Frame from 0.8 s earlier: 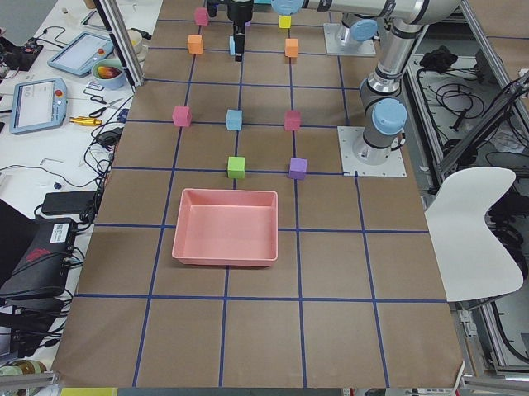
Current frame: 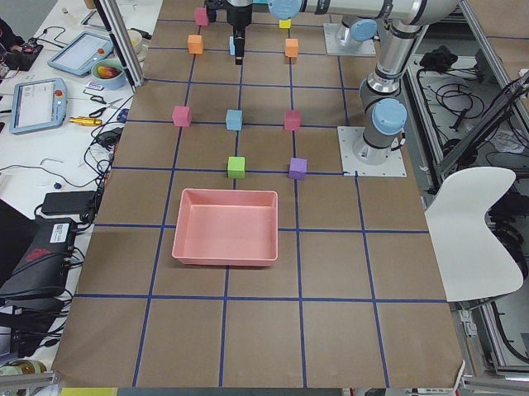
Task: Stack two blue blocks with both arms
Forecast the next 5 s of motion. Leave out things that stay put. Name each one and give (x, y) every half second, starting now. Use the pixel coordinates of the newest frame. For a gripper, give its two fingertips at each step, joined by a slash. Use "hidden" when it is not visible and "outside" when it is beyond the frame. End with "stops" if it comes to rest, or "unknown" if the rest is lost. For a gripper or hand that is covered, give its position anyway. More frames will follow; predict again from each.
robot's left gripper: (239, 68)/(238, 52) (236, 90)/(236, 74) (237, 110)/(237, 95) (238, 117)/(237, 101) (236, 119)/(236, 104) (236, 122)/(236, 106) (238, 123)/(237, 107) (237, 123)/(237, 108) (236, 125)/(236, 110) (235, 125)/(235, 116) (234, 123)/(234, 115)
robot's right gripper: (256, 2)/outside (249, 7)/outside (232, 26)/(233, 15) (223, 46)/(224, 35) (228, 49)/(229, 38) (234, 52)/(235, 43) (235, 52)/(236, 45) (225, 52)/(227, 45) (219, 64)/(221, 57) (222, 78)/(224, 71) (224, 82)/(226, 75)

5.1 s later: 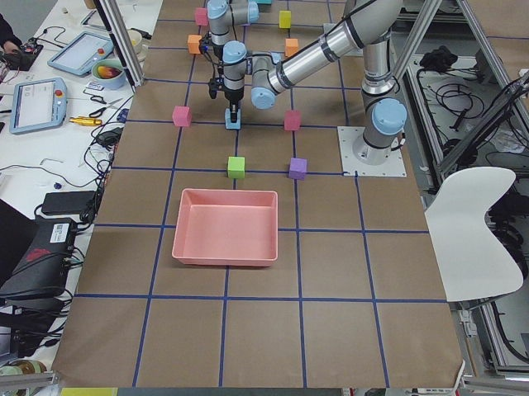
light blue block: (233, 119) (229, 111) (224, 104) (222, 90) (221, 70) (220, 57) (220, 59) (221, 61) (222, 64) stops
robot's left gripper: (234, 123)/(234, 115) (231, 121)/(231, 113) (225, 112)/(225, 104) (224, 89)/(225, 82) (220, 65)/(220, 58) (220, 63)/(221, 55) (221, 64)/(221, 57) (223, 66)/(224, 59) (224, 68)/(225, 61) (223, 70)/(224, 62) (221, 66)/(222, 52)
robot's right gripper: (224, 83)/(227, 75) (224, 83)/(227, 72) (219, 66)/(222, 55) (221, 23)/(226, 13) (230, 4)/outside (242, 5)/outside (246, 3)/outside stops

